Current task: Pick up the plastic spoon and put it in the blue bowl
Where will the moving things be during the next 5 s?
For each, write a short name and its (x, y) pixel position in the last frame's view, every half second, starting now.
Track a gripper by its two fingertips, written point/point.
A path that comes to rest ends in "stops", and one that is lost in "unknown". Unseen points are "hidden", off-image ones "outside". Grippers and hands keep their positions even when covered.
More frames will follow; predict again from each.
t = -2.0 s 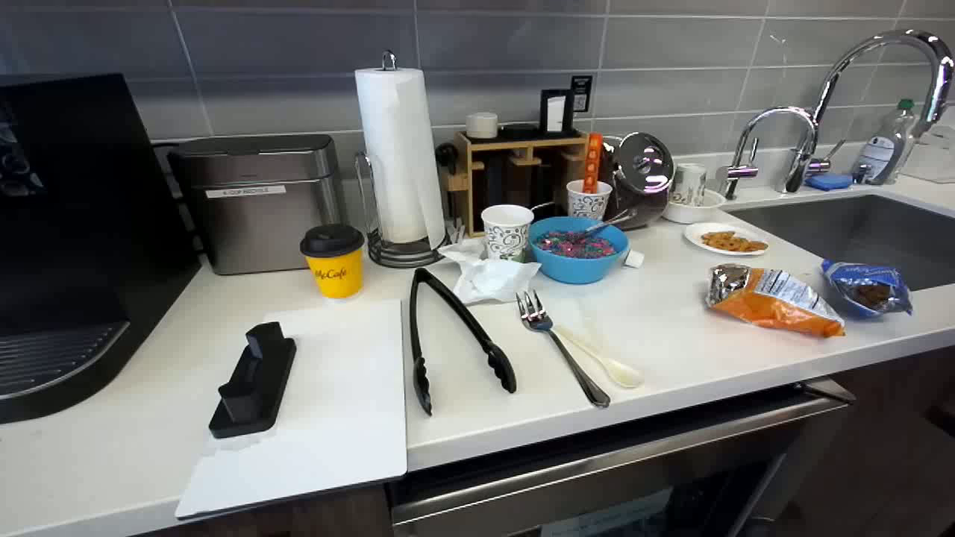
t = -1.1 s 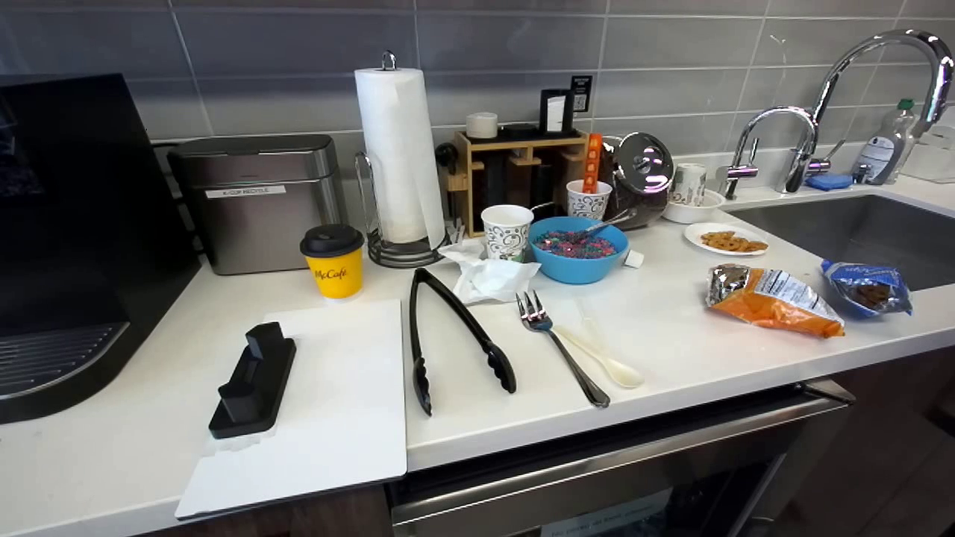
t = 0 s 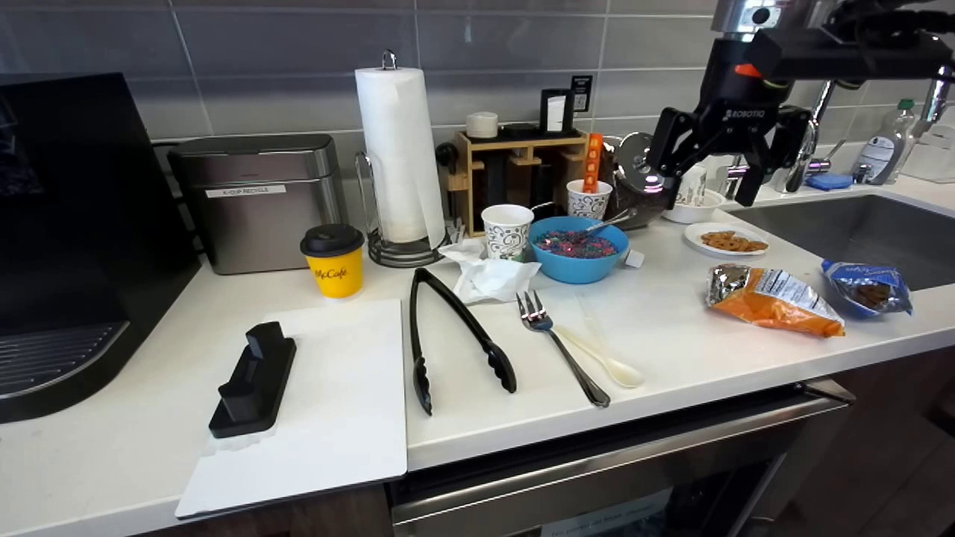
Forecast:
translucent white plastic spoon: (591, 319) (591, 319) (591, 319) (591, 319) (591, 319) (591, 319) (591, 320) (596, 311) (614, 260) (632, 209) (642, 175)
gripper: (739, 203)/(669, 207) (732, 218)/(661, 222) (668, 278)/(601, 280) (619, 280)/(560, 281) (610, 285)/(554, 283) (616, 301)/(568, 301) (597, 307)/(574, 307) (593, 314)/(585, 314) (633, 296)/(624, 294) (651, 205)/(642, 202) (660, 172)/(653, 168)

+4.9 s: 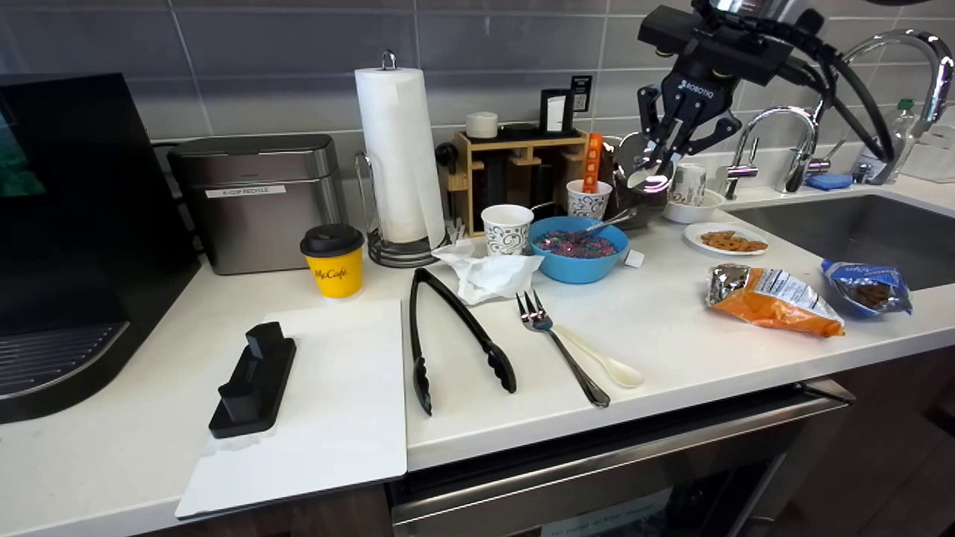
translucent white plastic spoon: (645, 172) (635, 186) (624, 202) (608, 190) (605, 188) (611, 212) (612, 220) (612, 227) hidden hidden hidden
gripper: (659, 173)/(651, 169) (654, 177)/(647, 173) (635, 203)/(628, 199) (622, 177)/(616, 173) (619, 167)/(614, 164) (630, 192)/(624, 190) (633, 198)/(628, 195) (633, 203)/(627, 201) (619, 220)/(612, 218) (603, 235)/(596, 233) (609, 226)/(576, 215)

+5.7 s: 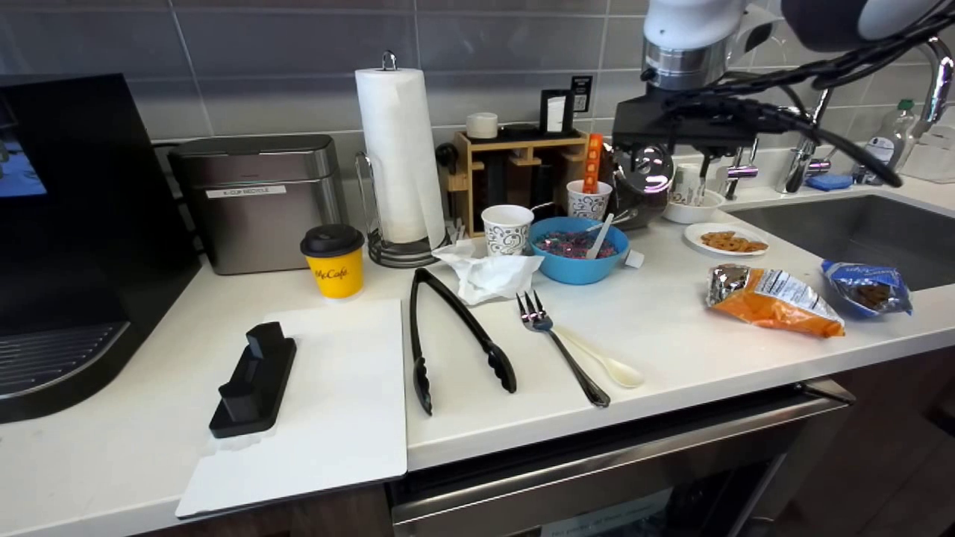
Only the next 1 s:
gripper: (697, 171)/(634, 167) (764, 171)/(697, 175) (833, 157)/(773, 166)

